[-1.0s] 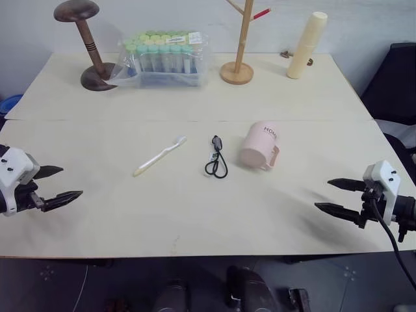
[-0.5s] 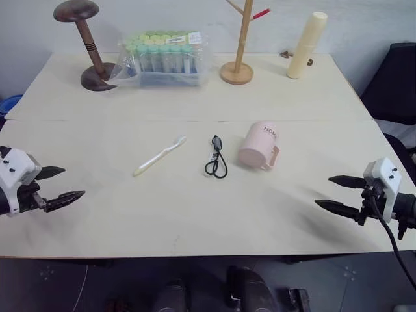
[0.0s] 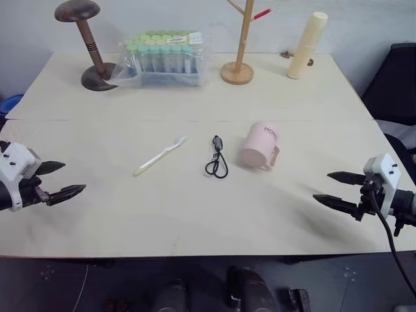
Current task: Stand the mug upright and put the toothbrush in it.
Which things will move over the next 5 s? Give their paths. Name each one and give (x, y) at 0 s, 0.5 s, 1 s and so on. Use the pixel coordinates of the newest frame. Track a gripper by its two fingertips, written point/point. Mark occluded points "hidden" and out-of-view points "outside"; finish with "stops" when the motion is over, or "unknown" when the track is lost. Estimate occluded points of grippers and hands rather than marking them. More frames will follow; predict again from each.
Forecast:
pink mug: (260, 146) (254, 146) (254, 146) (253, 146) (259, 147) (259, 146) (263, 147) (263, 145) (256, 135) (250, 124) (241, 137)
black coiled cable: (216, 159) (212, 158) (207, 159) (250, 150) (307, 139) (350, 174) (342, 189) (343, 189) hidden hidden (340, 187)
white toothbrush: (160, 156) (155, 157) (148, 159) (149, 159) (155, 157) stops
left gripper: (66, 164)/(86, 185) (104, 131)/(120, 156) (123, 136)/(130, 168) (142, 135)/(149, 166) (166, 134)/(172, 165) (194, 136)/(198, 168) (195, 135)/(199, 167) (194, 132)/(199, 164) (193, 130)/(198, 162) (193, 127)/(198, 159) (188, 127)/(193, 158)
right gripper: (327, 175)/(313, 196) (272, 108)/(253, 125) (201, 138)/(197, 141) (245, 126)/(240, 132) (310, 106)/(303, 117) (355, 143)/(346, 158) (343, 154)/(335, 157) (280, 153)/(275, 156) (274, 137)/(270, 142) (268, 121)/(264, 129) (265, 123)/(260, 137)

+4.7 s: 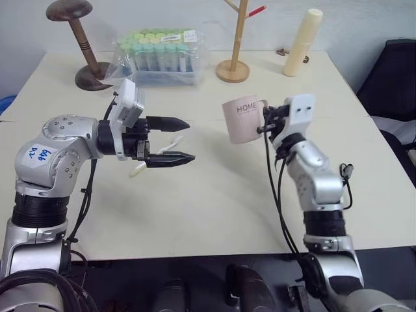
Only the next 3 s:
pink mug: (244, 120) (240, 149) (234, 160) (237, 159) (241, 159) (242, 159) (246, 160)
black coiled cable: (340, 187) (340, 187) (342, 188) (348, 193) (351, 196) (352, 196) (356, 198)
white toothbrush: (156, 157) (156, 157) (158, 156) (166, 153) (168, 151) (176, 131) (240, 45)
left gripper: (190, 126)/(196, 157) (186, 128)/(192, 158) (185, 131)/(191, 160) (169, 131)/(181, 152) (164, 137)/(174, 148) (181, 125)/(184, 128) (251, 28)/(254, 31)
right gripper: (265, 110)/(263, 116) (265, 132)/(257, 150) (271, 150)/(253, 168) (280, 143)/(263, 172) (282, 137)/(268, 172) (284, 139)/(267, 169) (299, 134)/(278, 160)

